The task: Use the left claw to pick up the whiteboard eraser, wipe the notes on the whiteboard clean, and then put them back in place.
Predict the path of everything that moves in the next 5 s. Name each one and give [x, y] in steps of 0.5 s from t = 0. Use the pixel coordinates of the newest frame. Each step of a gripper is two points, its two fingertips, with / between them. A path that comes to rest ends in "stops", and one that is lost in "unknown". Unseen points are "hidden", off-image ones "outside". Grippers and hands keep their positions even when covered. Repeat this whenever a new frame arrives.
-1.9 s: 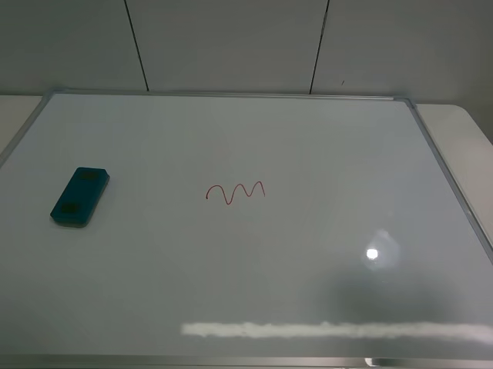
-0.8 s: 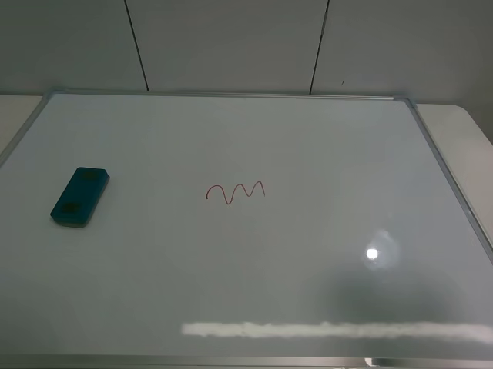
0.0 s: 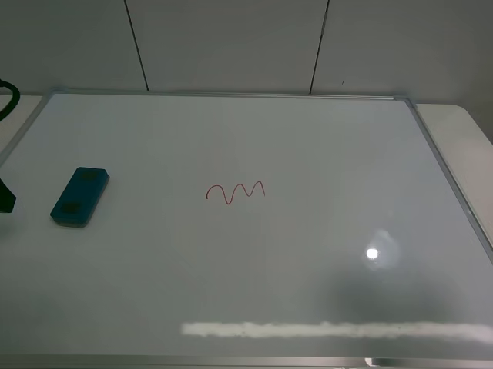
teal whiteboard eraser: [80, 197] [80, 197] [80, 197] [80, 197] [80, 197] [81, 197] [94, 188] [118, 167] [148, 150] [196, 150] [234, 161]
black robot gripper: [0, 206]/[9, 211] [1, 202]/[38, 207] [19, 195]/[71, 202] [34, 189]/[96, 195] [43, 195]/[102, 200] [55, 200]/[96, 203] [73, 192]/[105, 195] [97, 170]/[128, 174] [127, 152]/[157, 159] [177, 146]/[200, 160] [221, 153]/[236, 172]

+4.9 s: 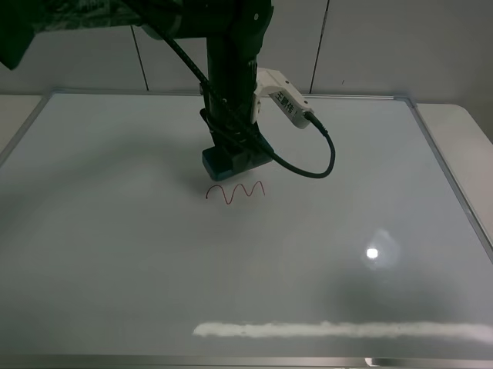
teal whiteboard eraser: [237, 158] [223, 168] [220, 163] [219, 164] [241, 180] [275, 215] [241, 202] [195, 184] [128, 178] [60, 173] [47, 172]
black robot gripper: [224, 151]/[240, 169] [211, 160]/[224, 180] [207, 156]/[221, 174] [205, 157]/[222, 174] [227, 173]/[244, 190] [262, 208]/[280, 228] [226, 196]/[247, 213] [177, 181]/[203, 192] [108, 180]/[138, 187] [40, 179]/[74, 182] [26, 178]/[62, 181]

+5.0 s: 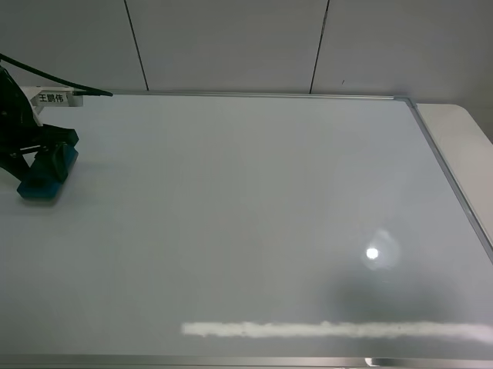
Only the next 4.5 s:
teal whiteboard eraser: [48, 172] [47, 172] [58, 181] [64, 187] stops
black robot gripper: [27, 178]/[62, 181] [27, 178]/[62, 181] [18, 178]/[71, 179] [8, 145]/[52, 143] [0, 100]/[18, 98] outside outside outside outside outside

